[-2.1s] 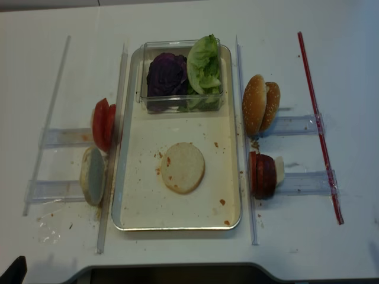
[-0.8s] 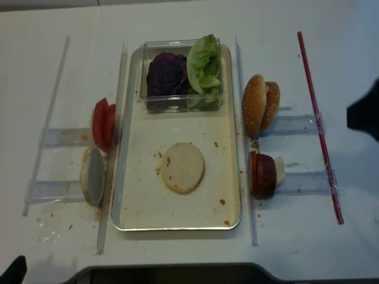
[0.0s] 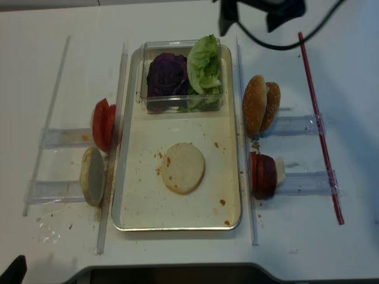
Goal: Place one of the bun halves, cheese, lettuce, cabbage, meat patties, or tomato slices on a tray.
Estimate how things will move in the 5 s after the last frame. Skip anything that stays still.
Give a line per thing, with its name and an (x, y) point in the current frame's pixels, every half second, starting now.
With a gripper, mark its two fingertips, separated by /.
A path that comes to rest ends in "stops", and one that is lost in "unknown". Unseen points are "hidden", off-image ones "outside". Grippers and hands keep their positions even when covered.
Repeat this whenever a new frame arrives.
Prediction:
green lettuce leaf: (203, 64) (203, 64) (203, 64) (203, 65) (203, 66) (204, 67) (204, 67) (204, 66) (204, 59) (204, 44) (203, 33)
right gripper: (222, 35)/(269, 32) (205, 48)/(247, 48) (187, 60)/(226, 64) (180, 69)/(216, 75) (182, 77)/(216, 81) (186, 80)/(215, 82) (192, 81)/(210, 83) (197, 83)/(205, 84) (198, 76)/(203, 76) (196, 61)/(202, 62) (194, 49)/(200, 49)

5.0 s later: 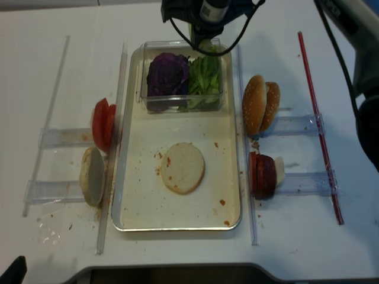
green lettuce leaf: (203, 33) (203, 63) (194, 112) (185, 153) (185, 160) (185, 159) (186, 159) (188, 158) (190, 157) stops
right gripper: (194, 49)/(200, 49) (195, 79)/(201, 80) (187, 134)/(193, 135) (174, 173)/(179, 174) (176, 179)/(180, 179) (177, 178)/(182, 178) (177, 177)/(183, 176) (174, 176)/(189, 170) (170, 175)/(195, 163) (167, 171)/(196, 156) (169, 158)/(199, 145)

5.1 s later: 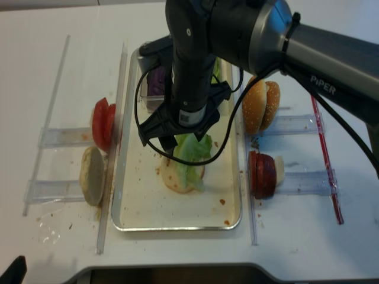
right gripper: (169, 156)/(200, 143) (187, 128)/(217, 116) (233, 67)/(266, 59) (312, 66)/(348, 65) (333, 66)/(368, 65) (345, 65)/(378, 65) outside outside outside outside outside

